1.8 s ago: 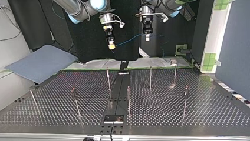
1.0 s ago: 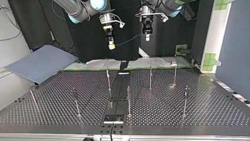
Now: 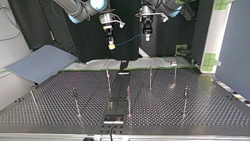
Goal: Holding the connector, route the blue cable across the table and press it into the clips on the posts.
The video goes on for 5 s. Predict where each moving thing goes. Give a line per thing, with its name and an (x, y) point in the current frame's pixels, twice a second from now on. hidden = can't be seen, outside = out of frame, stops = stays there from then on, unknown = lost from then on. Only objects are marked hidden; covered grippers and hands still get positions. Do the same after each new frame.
robot's right gripper: (113, 46) (113, 46) (113, 46) (113, 46) (113, 46) (113, 46) (113, 46) (113, 46) (112, 47) (112, 47) (114, 41)

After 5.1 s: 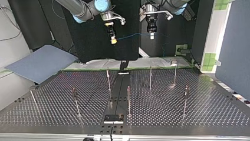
blue cable with connector: (148, 35) (148, 36) (151, 41) (155, 45) (159, 46) (162, 49) (167, 55) (172, 62) (174, 70) (177, 76) (181, 81)
robot's left gripper: (152, 38) (150, 40) (156, 46) (162, 52) (167, 53) (171, 55) (178, 57) (184, 66) (189, 74) (194, 80) (200, 85)
robot's right gripper: (114, 41) (115, 41) (119, 50) (122, 57) (123, 61) (129, 63) (135, 66) (138, 71) (139, 77) (143, 84) (147, 83)

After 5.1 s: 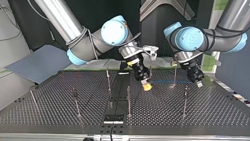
blue cable with connector: (181, 82) (182, 84) (182, 87) (182, 89) (182, 88) (181, 87) (180, 86) (180, 86) (179, 86) (179, 87) (179, 88)
robot's left gripper: (200, 86) (204, 90) (203, 96) (203, 102) (207, 100) (201, 93) (197, 83) (194, 81) (186, 80) (176, 83) (177, 92)
robot's right gripper: (148, 84) (147, 86) (145, 88) (142, 90) (140, 91) (140, 91) (141, 90) (140, 91) (138, 91) stops

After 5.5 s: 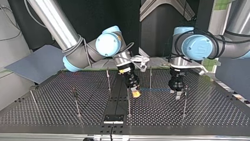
blue cable with connector: (179, 90) (179, 91) (179, 88) (178, 81) (176, 75) (175, 73) stops
robot's left gripper: (175, 96) (174, 96) (173, 91) (171, 80) (164, 68) (163, 67) (161, 66) (160, 67) (160, 71) (162, 75) (164, 80)
robot's right gripper: (137, 91) (138, 91) (140, 87) (141, 81) (136, 75) (137, 69) (135, 67) (134, 67) (131, 68) (128, 69) (125, 73)

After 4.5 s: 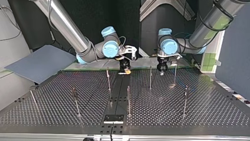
blue cable with connector: (175, 74) (175, 73) (174, 73) (173, 75) (171, 75) (170, 74) (170, 73) (169, 73) (168, 72) stops
robot's left gripper: (162, 75) (164, 80) (163, 78) (160, 72) (157, 67) (150, 65) (143, 67) (142, 72) (140, 74) stops
robot's right gripper: (128, 69) (125, 73) (124, 74) (123, 74) (122, 74) (122, 75) (121, 75) (120, 76) (119, 76) (119, 76) (119, 78)

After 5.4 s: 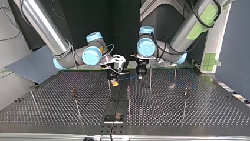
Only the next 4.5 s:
blue cable with connector: (167, 70) (167, 70) (168, 70) (167, 70) (166, 69) (165, 73) (162, 76) (161, 75) (161, 73) (160, 70)
robot's left gripper: (140, 79) (141, 81) (144, 84) (141, 87) (141, 90) (144, 97) (141, 102) (141, 99) (142, 95) (137, 81)
robot's right gripper: (116, 81) (112, 84) (107, 88) (109, 85) (107, 87) (102, 90) (97, 92) (93, 94) stops

